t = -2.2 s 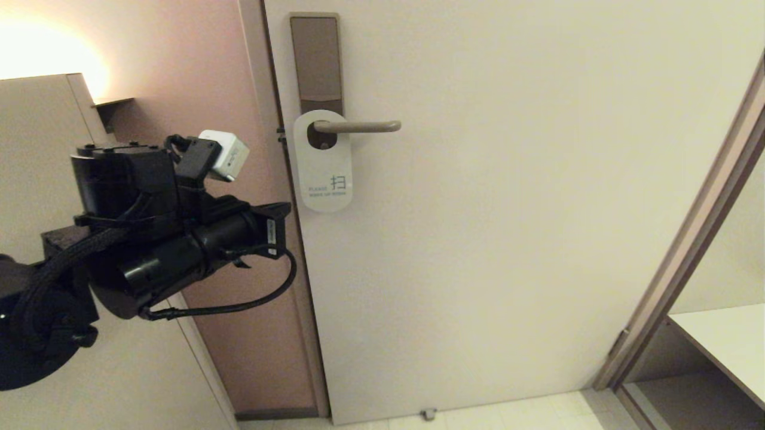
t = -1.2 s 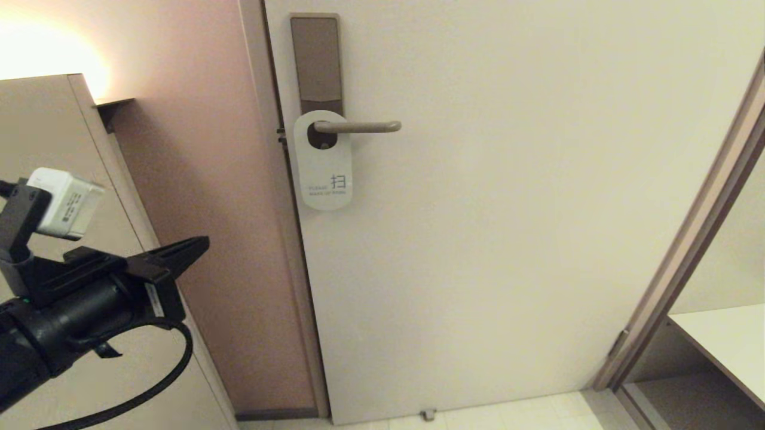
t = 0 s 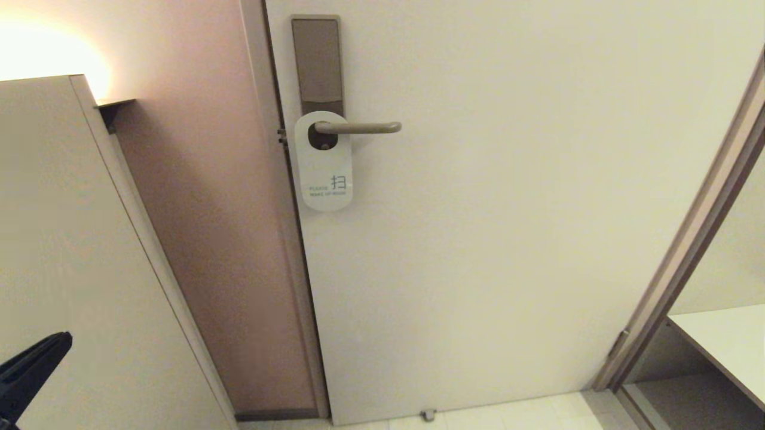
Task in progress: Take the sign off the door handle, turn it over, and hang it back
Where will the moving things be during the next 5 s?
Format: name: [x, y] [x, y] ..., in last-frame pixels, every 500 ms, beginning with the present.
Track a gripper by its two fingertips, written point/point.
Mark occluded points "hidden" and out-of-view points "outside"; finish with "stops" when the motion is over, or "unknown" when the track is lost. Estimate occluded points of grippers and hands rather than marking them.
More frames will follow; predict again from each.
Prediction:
robot's left gripper: [63, 340]/[65, 340] [30, 398]/[33, 398] outside outside outside outside outside outside outside outside [6, 296]/[9, 296]

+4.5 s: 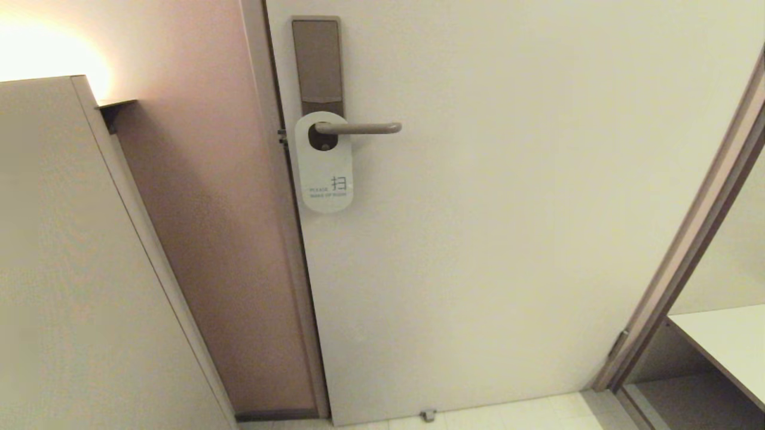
robot's left gripper: outside [11, 288]/[13, 288] [87, 243]/[89, 243] [137, 217]/[139, 217] [178, 194]/[180, 194] [216, 196]/[217, 196] [229, 189]/[230, 189] [232, 191]/[233, 191] [236, 191]/[237, 191] [228, 185]/[258, 190] [226, 181]/[270, 187]

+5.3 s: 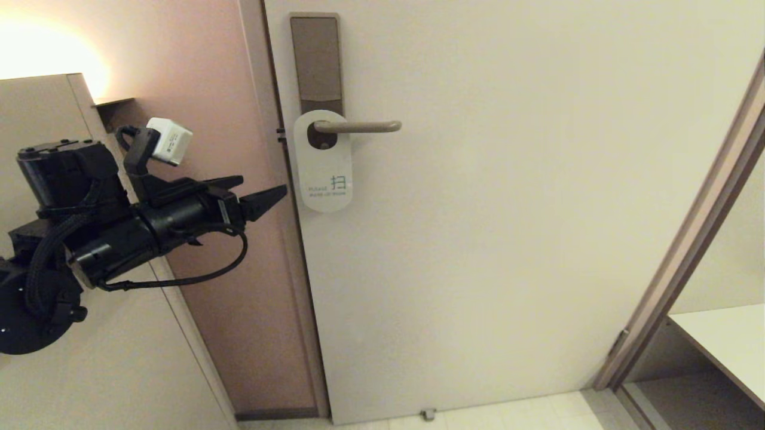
robot's left gripper: [239, 182]/[283, 192] [256, 183]/[297, 197] [265, 177]/[303, 190] [278, 167]/[313, 178] [292, 171]/[322, 184] [298, 173]/[328, 186] [304, 173]/[335, 187] [291, 170]/[322, 183] [295, 160]/[326, 172] [302, 163]/[333, 176] [319, 168]/[350, 182]

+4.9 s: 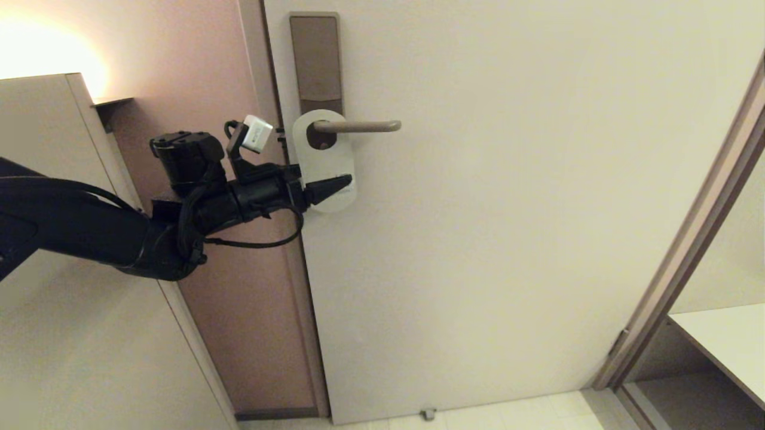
white door hanger sign: [325, 161] [323, 161] [323, 161] [322, 162] [322, 162] [323, 163] [325, 164] [335, 168] [339, 166] stops
robot's left gripper: [318, 167]/[348, 181] [322, 173]/[352, 187] [328, 173]/[358, 187] [330, 171]/[361, 186] [331, 167]/[362, 181] [337, 168]/[368, 182] [339, 170]/[369, 185] [346, 173]/[360, 180] [348, 173]/[349, 173] [355, 167]/[356, 167] [361, 171]/[363, 172]

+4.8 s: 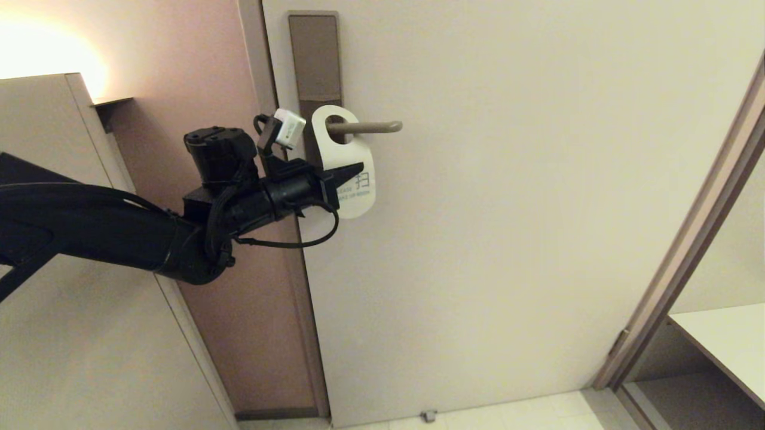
white door hanger sign: [344, 162] [341, 162] [339, 157] [338, 161] [338, 167] [340, 168] [348, 168] [353, 165] [359, 164] [365, 163] [374, 160]
robot's left gripper: [361, 168]/[362, 168] [358, 171]/[359, 172] [354, 166]/[355, 167] [354, 175]/[355, 176] [350, 180]/[351, 180] [351, 180]/[352, 181] [360, 181]/[361, 181] [362, 178]/[363, 178] [370, 176]/[372, 176] [373, 175]/[374, 175] [380, 169]/[381, 170]

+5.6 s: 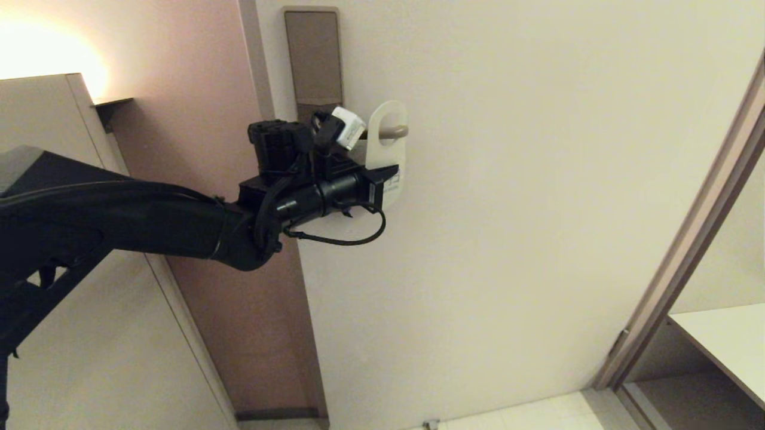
white door hanger sign: [385, 156] [390, 156] [395, 157] [405, 160] [415, 176] [415, 208] [412, 238] [421, 229] [455, 203] [461, 205] [469, 189]
robot's left gripper: [395, 169]/[396, 170] [398, 170]/[399, 171] [405, 172]/[407, 172] [411, 172]/[412, 173] [421, 189]/[422, 190] [424, 226]/[425, 227] [423, 264]/[424, 265] [437, 257]/[438, 259] [469, 234]/[470, 235] [474, 234]/[476, 236] [483, 217]/[484, 218]

